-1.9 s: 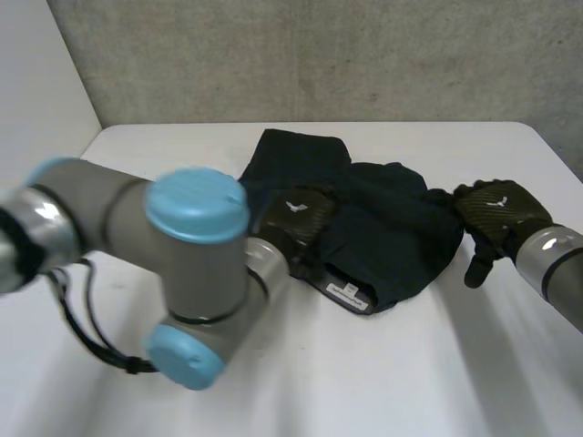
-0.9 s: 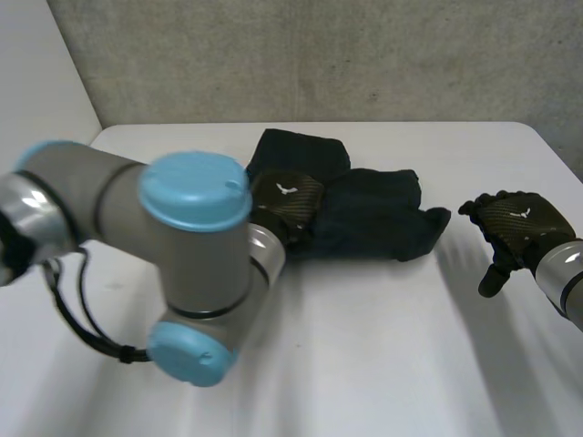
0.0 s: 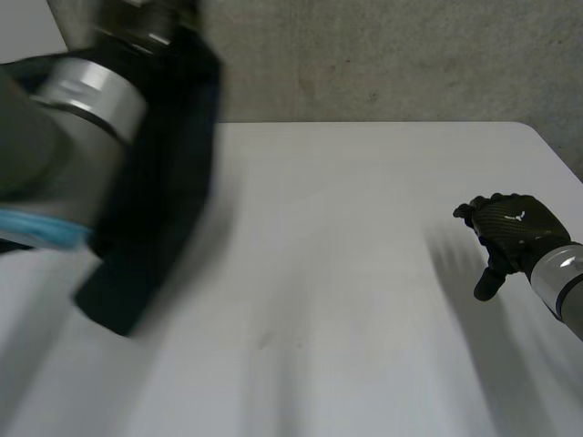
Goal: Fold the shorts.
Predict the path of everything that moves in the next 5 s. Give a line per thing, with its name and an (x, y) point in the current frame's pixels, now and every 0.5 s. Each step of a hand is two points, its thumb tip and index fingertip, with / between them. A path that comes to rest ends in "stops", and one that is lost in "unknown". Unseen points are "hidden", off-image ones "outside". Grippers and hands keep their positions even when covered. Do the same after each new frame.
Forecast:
dark shorts: (132, 173) (314, 287) (314, 287) (314, 287) (318, 269) (323, 251) (309, 152) (323, 211) (328, 234) stops
left robot hand: (193, 46)/(199, 27) (439, 269)/(485, 228) (264, 343)/(294, 266) (267, 418)/(291, 357) (261, 353)/(281, 306) (254, 289)/(271, 256) outside (212, 114)/(216, 82) (220, 132)/(222, 58) (247, 308)/(258, 242) (255, 360)/(268, 309)
right robot hand: (479, 296)/(455, 214) (484, 286)/(466, 202) (479, 324)/(432, 259) (460, 318)/(430, 271) (460, 290)/(437, 253) (460, 263)/(443, 236) outside (454, 126)/(440, 100) (428, 180)/(412, 118) (460, 280)/(426, 223) (462, 287)/(430, 246)

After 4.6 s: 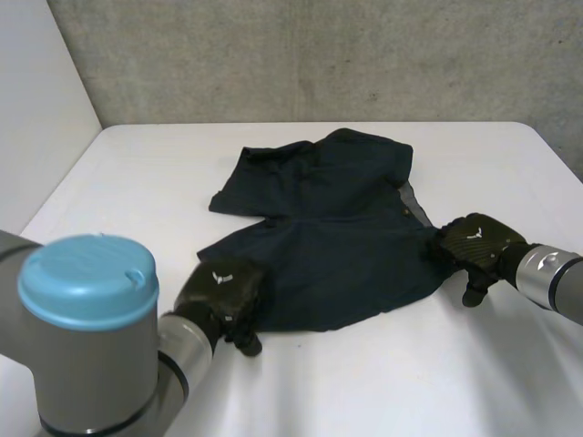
dark shorts: (328, 235) (326, 231) (326, 221) (326, 218) (324, 215) (327, 285) (326, 280) (325, 256) (331, 244) (358, 251) (348, 252)
left robot hand: (253, 351)/(267, 290) (256, 362)/(268, 314) (257, 318)/(262, 278) (261, 288)/(271, 259) (221, 261)/(231, 235) (174, 351)/(199, 311) (191, 310)/(219, 257) (225, 236)/(252, 171) (230, 215)/(258, 142) (218, 243)/(234, 154) (210, 239)/(225, 145)
right robot hand: (469, 302)/(432, 248) (460, 283)/(429, 246) (452, 261)/(422, 237) (442, 256)/(416, 226) (446, 271)/(423, 243) (477, 337)/(444, 302) (467, 326)/(437, 282) (447, 296)/(423, 241) (441, 289)/(426, 235) (454, 270)/(444, 236) (334, 236)/(314, 199)

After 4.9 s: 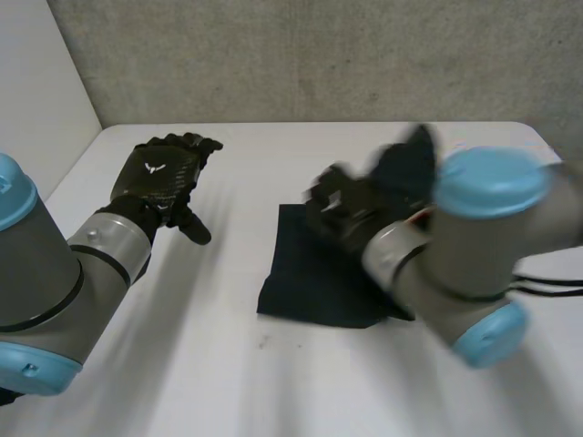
dark shorts: (351, 250) (338, 257) (325, 264) (318, 268) (318, 268) (335, 241) (367, 188) (401, 130) (424, 71) (357, 164) (355, 233)
left robot hand: (206, 239)/(220, 146) (228, 235)/(241, 143) (250, 230)/(262, 141) (186, 185)/(191, 79) (150, 172)/(154, 59) (154, 165)/(155, 51) (155, 164)/(156, 49) (156, 164)/(157, 50) (158, 166)/(159, 52) (159, 167)/(160, 53) (163, 174)/(165, 65)
right robot hand: (330, 239)/(310, 205) (352, 227)/(332, 175) (375, 215)/(355, 145) (444, 183)/(438, 88) (473, 175)/(473, 73) (474, 172)/(474, 66) (475, 168)/(476, 61) (475, 165)/(477, 58) (475, 166)/(477, 56) (473, 168)/(475, 58) (457, 178)/(451, 70)
human hand: outside outside outside outside (393, 256)/(366, 247) (373, 197)/(364, 183) (394, 131)/(394, 115) (426, 66)/(432, 50) outside (373, 77)/(383, 62) outside

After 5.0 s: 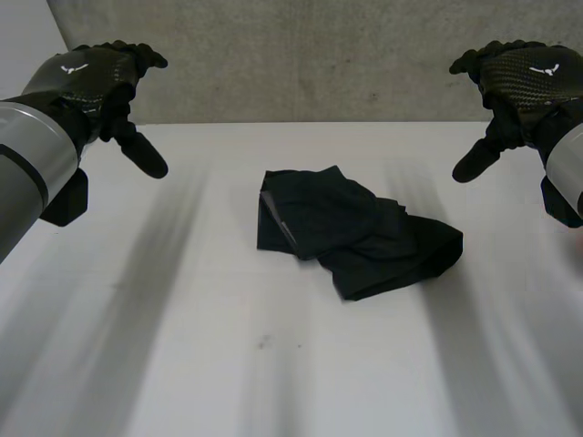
dark shorts: (355, 233) (335, 225) (314, 216) (293, 208) (193, 129) (282, 234) (300, 258) (287, 250) (295, 235) (304, 241) (315, 251)
left robot hand: (163, 174)/(165, 65) (160, 163)/(163, 82) (158, 152)/(161, 99) (155, 141)/(159, 117) (288, 126)/(300, 95) (363, 225)/(403, 165) (273, 242)/(305, 176) (146, 231)/(159, 168) (162, 236)/(174, 208) (167, 222)/(181, 199) (169, 203)/(186, 177)
right robot hand: (457, 178)/(451, 70) (449, 205)/(438, 105) (440, 232)/(425, 140) (432, 259)/(412, 175) (439, 250)/(420, 164) (452, 240)/(437, 153) (407, 285)/(391, 219) (346, 344)/(328, 305) (399, 256)/(379, 219) (396, 244)/(378, 209) (380, 250)/(364, 217)

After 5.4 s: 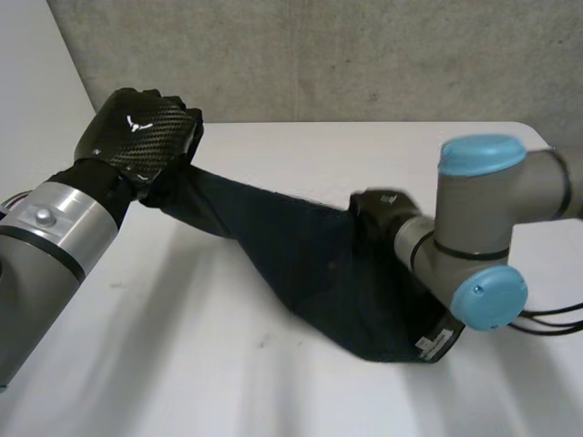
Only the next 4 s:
dark shorts: (323, 259) (317, 208) (311, 156) (305, 105) (301, 174) (298, 244) (301, 298) (308, 267) (311, 251)
left robot hand: (171, 188)/(189, 159) outside outside outside outside (132, 355)/(153, 323) (142, 363)/(167, 325) (188, 225)/(202, 195) (238, 202)/(254, 161)
right robot hand: (366, 255)/(353, 223) outside outside outside outside (414, 332)/(390, 305) (414, 363)/(386, 332) (387, 271)/(363, 242) (376, 208)/(357, 167)

